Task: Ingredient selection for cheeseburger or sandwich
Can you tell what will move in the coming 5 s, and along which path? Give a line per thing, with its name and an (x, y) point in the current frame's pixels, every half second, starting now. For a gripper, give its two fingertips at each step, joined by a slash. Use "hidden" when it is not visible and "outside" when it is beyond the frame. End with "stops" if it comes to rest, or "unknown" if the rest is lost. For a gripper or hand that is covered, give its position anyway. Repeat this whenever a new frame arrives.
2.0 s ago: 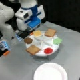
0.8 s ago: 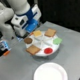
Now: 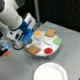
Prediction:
gripper: (27, 42)/(33, 32) (28, 49)/(33, 38) (29, 53)/(34, 42) (30, 54)/(34, 44) (28, 57)/(31, 46) (29, 58)/(32, 47) (30, 57)/(33, 47) (32, 58)/(35, 48) (32, 57)/(35, 47) (31, 56)/(33, 47) (32, 55)/(34, 46)

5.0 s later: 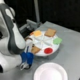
bread slice: (33, 50) (33, 50) (33, 50) (33, 50) (33, 49) (33, 49) (32, 47) (32, 44) (33, 39) (36, 41) (40, 46)
gripper: (32, 55)/(34, 46) (31, 55)/(33, 46) (31, 55)/(33, 45) (31, 54)/(33, 46) (32, 50)/(32, 49) (32, 50)/(32, 48) (30, 48)/(31, 47) (31, 45)/(31, 44) (30, 39)/(31, 38) (34, 40)/(35, 38) (37, 46)/(38, 44)

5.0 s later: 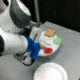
bread slice: (40, 46) (43, 50) (46, 56) (49, 61) (50, 66) (48, 70) (49, 72) (50, 72) (50, 73) (50, 76) (50, 77)
gripper: (37, 46)/(38, 44) (40, 49)/(41, 48) (43, 55)/(44, 54) (46, 61)/(47, 59) (47, 66)/(48, 64) (46, 70)/(47, 68) (47, 72)/(47, 70) (48, 72)/(49, 71) (49, 73)/(49, 71) (48, 73)/(49, 72) (47, 77)/(50, 68)

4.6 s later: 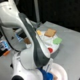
gripper: (48, 74)/(49, 71) (47, 78)/(50, 67) outside/(50, 70) (48, 79)/(54, 68) (46, 66)/(53, 57) (45, 66)/(52, 57) stops

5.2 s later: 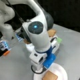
gripper: (45, 66)/(52, 57) (45, 66)/(52, 57) (45, 66)/(52, 57) (44, 65)/(51, 55) (43, 64)/(51, 55) (43, 61)/(50, 52) (43, 57)/(51, 48) (44, 51)/(51, 42) (43, 45)/(50, 38) (40, 42)/(48, 35) (41, 40)/(48, 34)

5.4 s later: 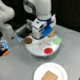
bread slice: (50, 33) (50, 33) (50, 33) (50, 33) (50, 33) (50, 33) (50, 33) (51, 33) (51, 33) (48, 32) (44, 31)
brown burger patty: (28, 41) (28, 41) (28, 41) (28, 41) (28, 41) (28, 41) (28, 41) (28, 41) (28, 40) (28, 43) (28, 46)
green lettuce leaf: (57, 41) (57, 41) (57, 41) (57, 41) (57, 41) (57, 41) (57, 41) (57, 41) (57, 41) (57, 39) (55, 36)
red tomato slice: (48, 51) (48, 51) (48, 51) (48, 51) (48, 51) (48, 51) (48, 51) (48, 51) (48, 51) (51, 49) (54, 47)
gripper: (42, 38)/(49, 32) (40, 41)/(47, 34) (40, 42)/(47, 35) (40, 42)/(46, 36) (39, 43)/(45, 37) (39, 43)/(45, 37) (38, 44)/(44, 39) (39, 44)/(45, 39) (40, 44)/(45, 38) (40, 45)/(44, 39) (40, 46)/(42, 39)

